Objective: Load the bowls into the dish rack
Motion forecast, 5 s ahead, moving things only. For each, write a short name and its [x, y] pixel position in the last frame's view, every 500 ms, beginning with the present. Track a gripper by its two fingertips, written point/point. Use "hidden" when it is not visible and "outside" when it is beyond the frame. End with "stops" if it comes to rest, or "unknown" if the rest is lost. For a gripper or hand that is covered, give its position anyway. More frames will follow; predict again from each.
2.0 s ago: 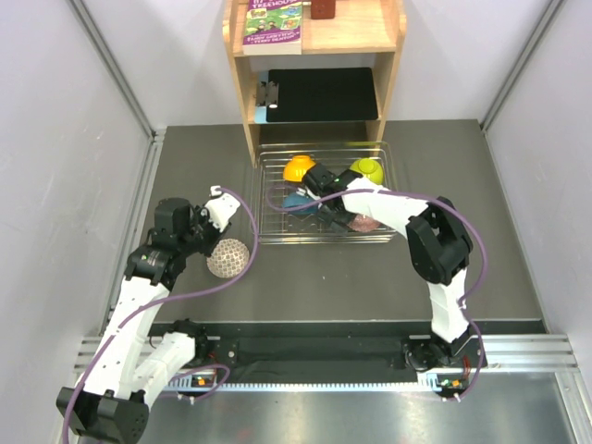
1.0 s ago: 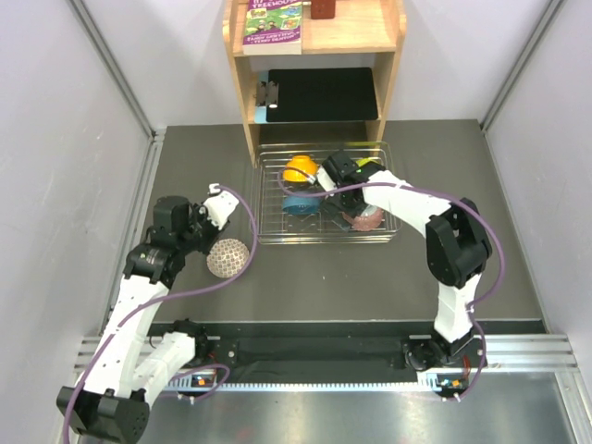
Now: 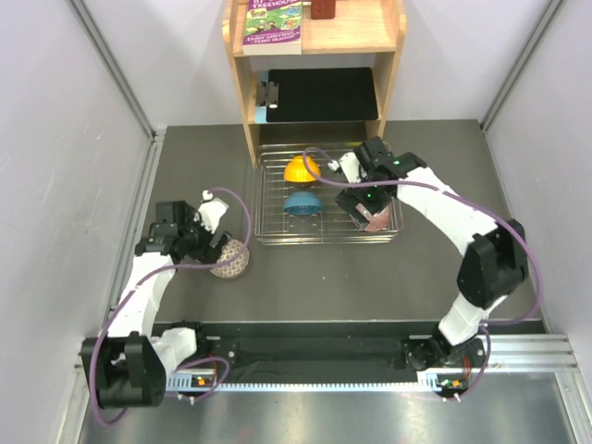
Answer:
brown and white patterned bowl: [229, 258] [228, 251] [227, 243] [238, 236] [269, 228] [285, 228] [286, 228] [287, 228] [288, 230] [291, 232] [296, 228]
robot's left gripper: [196, 236]/[220, 254] [213, 257]/[219, 262] [217, 254]/[217, 255] [236, 216]/[236, 217] [267, 208]/[267, 208] [280, 207]/[280, 207] [281, 206]/[281, 207] [282, 206]/[282, 206] [280, 202]/[284, 209] [279, 194]/[288, 213] [276, 190]/[291, 223]
robot's right gripper: [360, 223]/[381, 201] [363, 213]/[386, 188] [355, 218]/[377, 195] [330, 209]/[345, 186] [310, 216]/[317, 202] [306, 217]/[307, 208] [292, 232]/[291, 223] [293, 231]/[292, 225] [293, 231]/[292, 226] [294, 231]/[292, 226] [295, 230]/[297, 223]

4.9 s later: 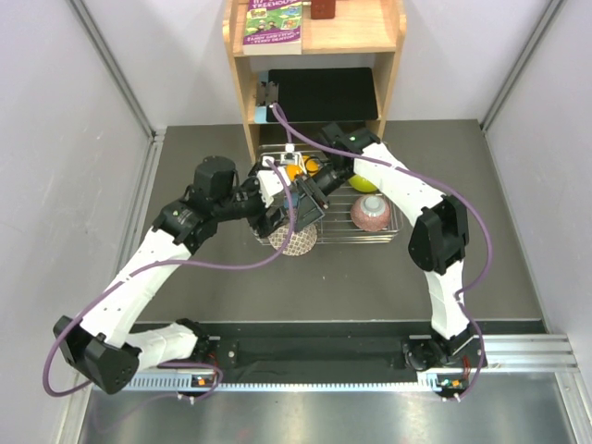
brown and white patterned bowl: [292, 232] [306, 215] [327, 198] [348, 182] [347, 180] [341, 184] [338, 186] [338, 187] [338, 188] [338, 189] [339, 194]
robot's left gripper: [278, 192]/[290, 220] [269, 186]/[285, 220] [257, 202]/[273, 233] [243, 203]/[262, 233] [234, 206]/[255, 235] [234, 210]/[255, 238] stops
robot's right gripper: [294, 231]/[295, 225] [307, 215]/[313, 208] [332, 196]/[343, 185] [343, 189]/[359, 175] [337, 185]/[353, 169] [340, 189]/[355, 173] [337, 189]/[352, 173] [336, 188]/[350, 172] [332, 196]/[350, 174] [327, 200]/[345, 176] [328, 207]/[344, 181]

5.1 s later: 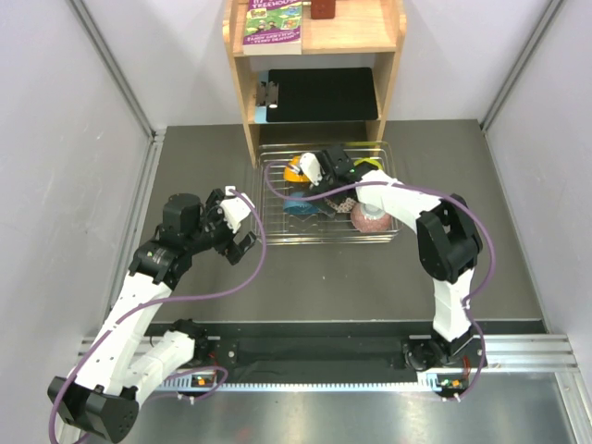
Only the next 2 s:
robot's left gripper: [233, 214]/[254, 242] [232, 213]/[253, 240] [222, 208]/[247, 233] [192, 217]/[223, 233] [183, 218]/[214, 231]
robot's right gripper: [328, 209]/[343, 183] [334, 211]/[348, 184] [378, 198]/[404, 172] [440, 206]/[484, 190] [450, 207]/[494, 200]

